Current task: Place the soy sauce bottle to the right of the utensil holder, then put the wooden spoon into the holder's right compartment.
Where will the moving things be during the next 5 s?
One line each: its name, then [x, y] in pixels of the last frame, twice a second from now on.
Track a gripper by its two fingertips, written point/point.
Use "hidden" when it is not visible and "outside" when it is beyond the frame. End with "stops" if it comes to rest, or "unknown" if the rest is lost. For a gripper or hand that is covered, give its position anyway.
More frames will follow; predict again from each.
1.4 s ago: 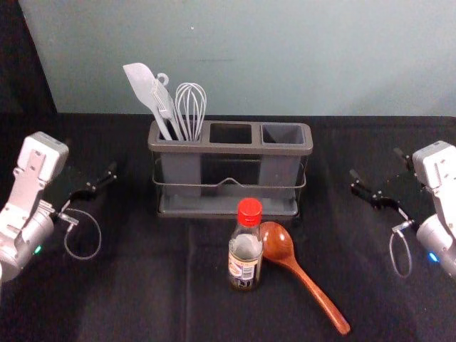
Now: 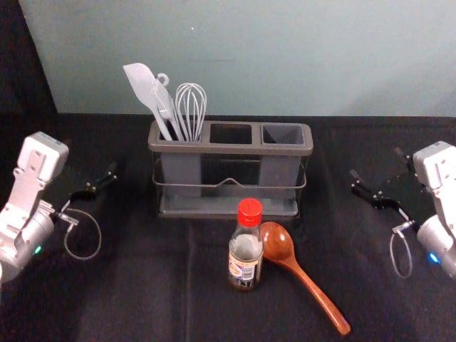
soy sauce bottle with red cap: [246, 246] [246, 246] [246, 246] [246, 246] [246, 246] [246, 246] [246, 246] [246, 246] [245, 246] [273, 233] [308, 217]
robot's right gripper: [357, 174]/[398, 153] [357, 196]/[400, 173] [317, 222]/[361, 195] [272, 240]/[316, 212] [247, 233]/[290, 202] [229, 222]/[273, 192] [223, 219]/[266, 190] [222, 218]/[263, 190] [232, 216]/[255, 200] [242, 204]/[259, 192] [294, 183]/[313, 172]

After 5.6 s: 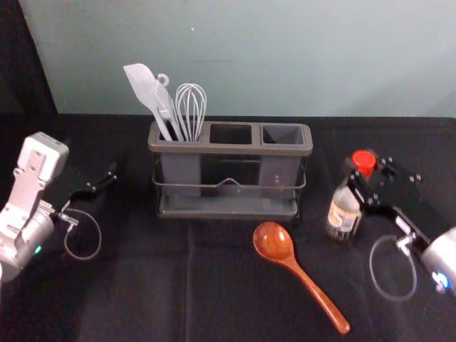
soy sauce bottle with red cap: [350, 197] [336, 172] [328, 167] [325, 165] [324, 166] stops
robot's right gripper: [350, 163]/[367, 155] [338, 138]/[354, 130] [332, 133]/[347, 127] [328, 131]/[343, 125] [328, 131]/[342, 125] [329, 133]/[344, 127] [326, 131]/[355, 119] [329, 125]/[373, 106] [281, 187]/[325, 164] [267, 206]/[309, 185] [267, 207]/[309, 186]

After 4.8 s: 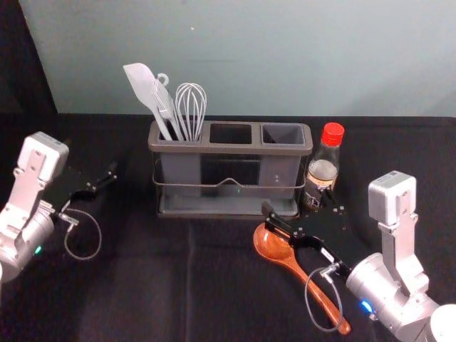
robot's right gripper: [267, 207]/[309, 186] [257, 227]/[297, 204] [260, 252]/[298, 231] [262, 253]/[299, 232] [260, 251]/[296, 230] [258, 253]/[294, 231] [256, 256]/[292, 233] [256, 254]/[292, 231] [254, 255]/[290, 232] [254, 253]/[290, 230] [256, 250]/[287, 231]

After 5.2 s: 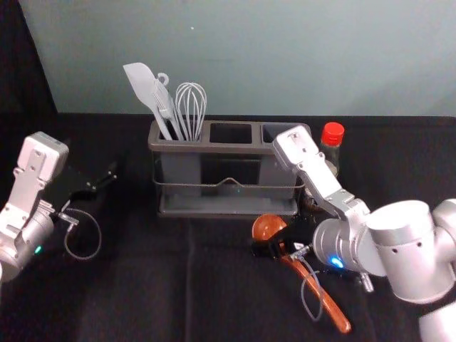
wooden spoon: [296, 266] [319, 247] [333, 197] [338, 177] [338, 175] [334, 140] [311, 83] [293, 53] [284, 45] [280, 76] [284, 105]
robot's right gripper: [256, 244]/[286, 225] [275, 230]/[309, 210] [291, 168]/[333, 141] [302, 147]/[349, 119] [301, 148]/[349, 119] [301, 116]/[348, 88] [279, 50]/[319, 22] [262, 24]/outside [261, 16]/outside [261, 41]/[299, 24] [265, 70]/[301, 55]

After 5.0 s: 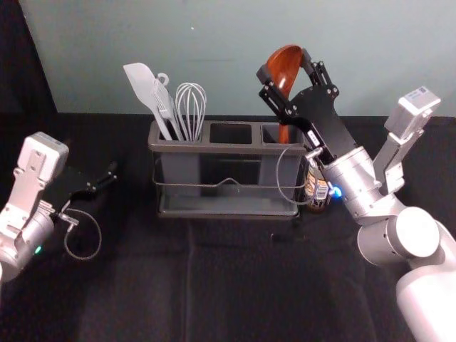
wooden spoon: [284, 105] [283, 115] [281, 122] [278, 130] [274, 136] stops
robot's right gripper: [265, 70]/[301, 55] [263, 81]/[299, 66] [263, 85]/[298, 70] [261, 88]/[296, 72] [260, 77]/[303, 56] [299, 25]/[350, 0] [360, 21]/outside [385, 71]/[436, 53] [376, 133]/[420, 117] [360, 151]/[403, 134] [359, 150]/[401, 133]

